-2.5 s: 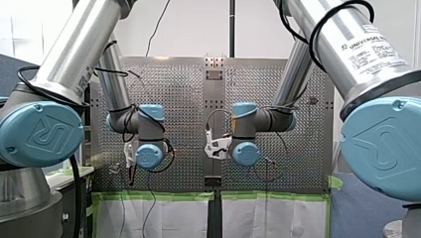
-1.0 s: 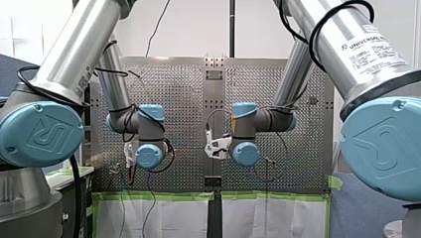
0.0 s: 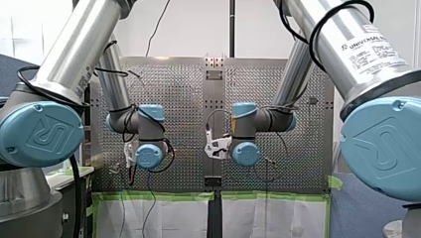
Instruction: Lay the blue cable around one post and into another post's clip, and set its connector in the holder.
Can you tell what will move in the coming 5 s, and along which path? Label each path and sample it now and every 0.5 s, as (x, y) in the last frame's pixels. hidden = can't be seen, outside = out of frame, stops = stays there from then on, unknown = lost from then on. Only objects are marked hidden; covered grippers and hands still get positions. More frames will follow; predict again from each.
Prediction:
blue cable: (151, 191) (149, 192) (148, 193) (144, 194) (144, 192) (155, 181) (151, 169) (148, 153) (143, 139) (133, 127) (126, 117)
robot's left gripper: (165, 145) (165, 145) (165, 145) (160, 153) (161, 152) (169, 134) (163, 123) (161, 105) (149, 91) (139, 73) (131, 68)
robot's right gripper: (228, 141) (228, 141) (228, 142) (223, 151) (227, 152) (226, 133) (231, 124) (227, 95) (228, 71) (220, 72) (216, 63)

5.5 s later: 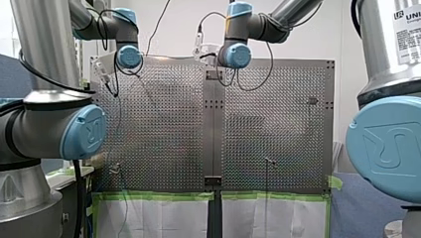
blue cable: (121, 110) (118, 106) (113, 104) (110, 105) (109, 108) (109, 111) (110, 113) (111, 115) (112, 114) (114, 111) (117, 107)
robot's left gripper: (123, 59) (122, 55) (116, 47) (112, 52) (115, 64) (119, 70) (119, 75) (122, 81) stops
robot's right gripper: (211, 57) (206, 55) (203, 56) (202, 55) (201, 62) (203, 62) (207, 63) (210, 63) (219, 72) (228, 86) (239, 95)

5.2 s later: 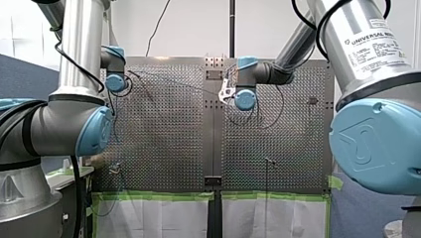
blue cable: (118, 105) (126, 100) (133, 96) (141, 93) (148, 98) (156, 102) (160, 104) (164, 105) (162, 107) (160, 108) (157, 109)
robot's right gripper: (243, 98) (248, 108) (255, 134) (266, 160) (287, 186) (297, 198) (307, 193) (324, 195) (327, 198) (319, 182) (318, 165)

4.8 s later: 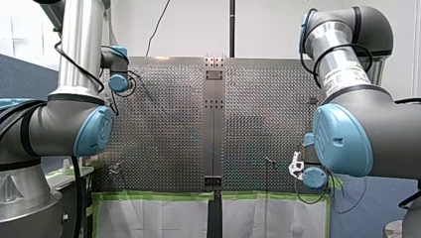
robot's left gripper: (128, 83) (128, 83) (128, 83) (128, 83) (128, 83) (128, 83) (131, 83) (126, 86) (126, 86) (124, 90) (119, 93)
robot's right gripper: (320, 173) (314, 152) (309, 149) (309, 158) (308, 159) (307, 167) stops

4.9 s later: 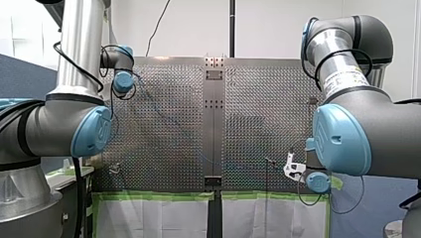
robot's left gripper: (120, 92) (121, 87) (120, 84) (114, 82) (117, 57) (123, 43) (122, 51) (124, 58) stops

